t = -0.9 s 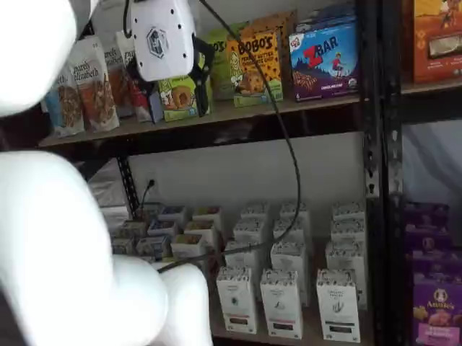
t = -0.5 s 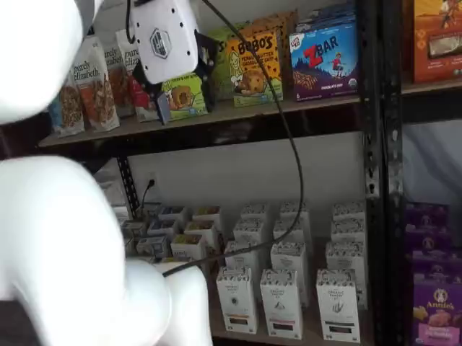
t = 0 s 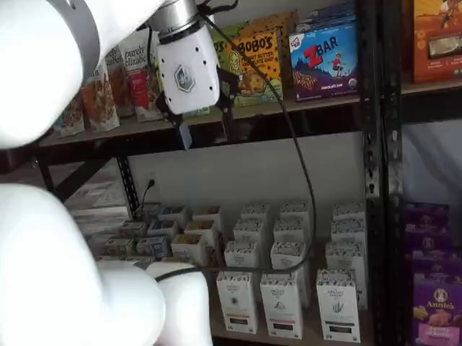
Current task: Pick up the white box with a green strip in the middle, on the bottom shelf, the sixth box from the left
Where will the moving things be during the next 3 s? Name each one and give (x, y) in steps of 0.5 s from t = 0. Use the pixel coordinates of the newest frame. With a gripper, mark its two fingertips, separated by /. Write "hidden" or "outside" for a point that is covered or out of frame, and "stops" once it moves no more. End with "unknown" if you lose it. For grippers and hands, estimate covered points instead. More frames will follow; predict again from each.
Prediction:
gripper: (190, 142)/(229, 134) (210, 190)/(247, 185) (226, 232)/(262, 227) (234, 267)/(268, 264) (243, 295)/(276, 292) (259, 300)/(290, 297) (280, 302)/(310, 301)

